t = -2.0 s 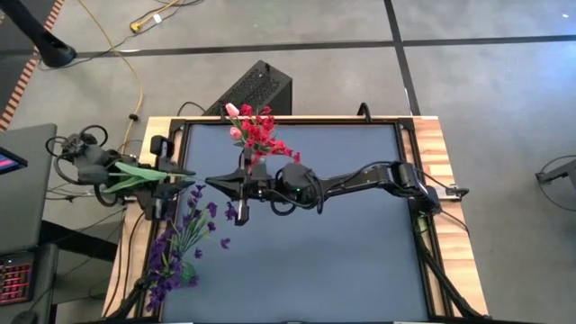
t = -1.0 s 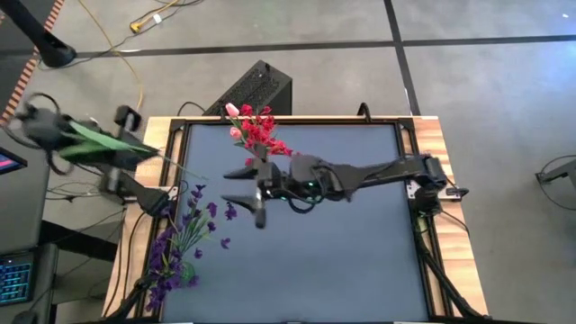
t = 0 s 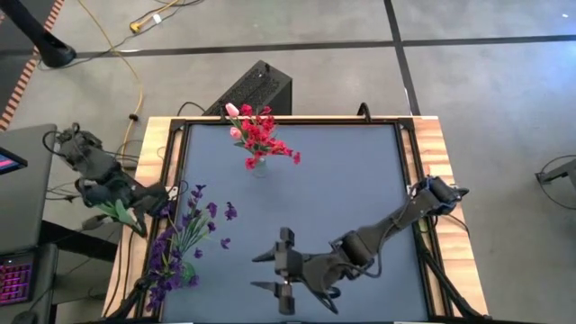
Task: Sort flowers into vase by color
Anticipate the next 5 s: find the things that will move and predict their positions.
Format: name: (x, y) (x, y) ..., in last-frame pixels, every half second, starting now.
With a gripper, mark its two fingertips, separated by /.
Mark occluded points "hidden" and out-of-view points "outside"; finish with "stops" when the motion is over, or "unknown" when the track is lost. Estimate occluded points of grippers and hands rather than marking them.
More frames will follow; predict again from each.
dark purple tulip with green leaves: (113, 207) (112, 204) (110, 221) (116, 238) (126, 248) (135, 256) (143, 264) (150, 273) stops
robot's left gripper: (144, 238)/(144, 238) (147, 237)/(147, 237) (144, 255)/(144, 255) (151, 262)/(151, 262) (158, 264)/(158, 265) (159, 269)/(159, 269) (166, 271)/(166, 271) (171, 268)/(165, 271) (168, 246)/(160, 253) (156, 219)/(150, 226) (172, 189)/(168, 196)
robot's right gripper: (250, 280)/(252, 257) (254, 282)/(256, 259) (251, 270)/(254, 249) (251, 268)/(255, 247) (251, 268)/(254, 247) (250, 268)/(254, 247) (250, 268)/(254, 247) (250, 271)/(254, 250) (246, 273)/(249, 253) (241, 253)/(246, 235) (267, 231)/(271, 212)

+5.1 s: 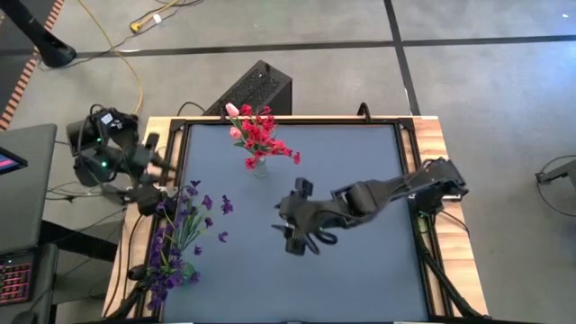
dark purple tulip with green leaves: (152, 273) (152, 273) (152, 273) (152, 273) (152, 273) (156, 271) (156, 271) (147, 276) (142, 281) stops
robot's left gripper: (178, 175)/(176, 183) (187, 170)/(186, 174) (190, 179)/(189, 182) (169, 211)/(169, 211) (166, 232)/(166, 232) (191, 230)/(191, 230) (204, 216)/(204, 216) (211, 217)/(211, 217) (214, 219)/(214, 219) (217, 217)/(217, 217) (219, 204)/(219, 204)
robot's right gripper: (271, 225)/(275, 206) (284, 204)/(289, 186) (290, 202)/(294, 187) (290, 200)/(293, 184) (291, 199)/(294, 183) (291, 199)/(294, 184) (299, 183)/(299, 180) (323, 183)/(323, 183) (331, 189)/(331, 189) (336, 188)/(336, 188) (338, 187)/(339, 187)

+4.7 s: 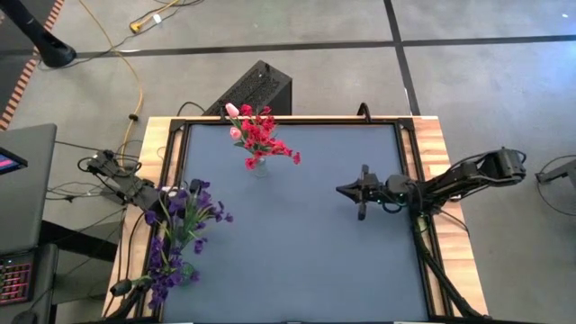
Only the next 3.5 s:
robot's left gripper: (217, 216)/(217, 216) (219, 203)/(219, 203) stops
robot's right gripper: (336, 188)/(336, 188) (342, 186)/(342, 186) (350, 187)/(350, 187) (353, 191)/(353, 190) stops

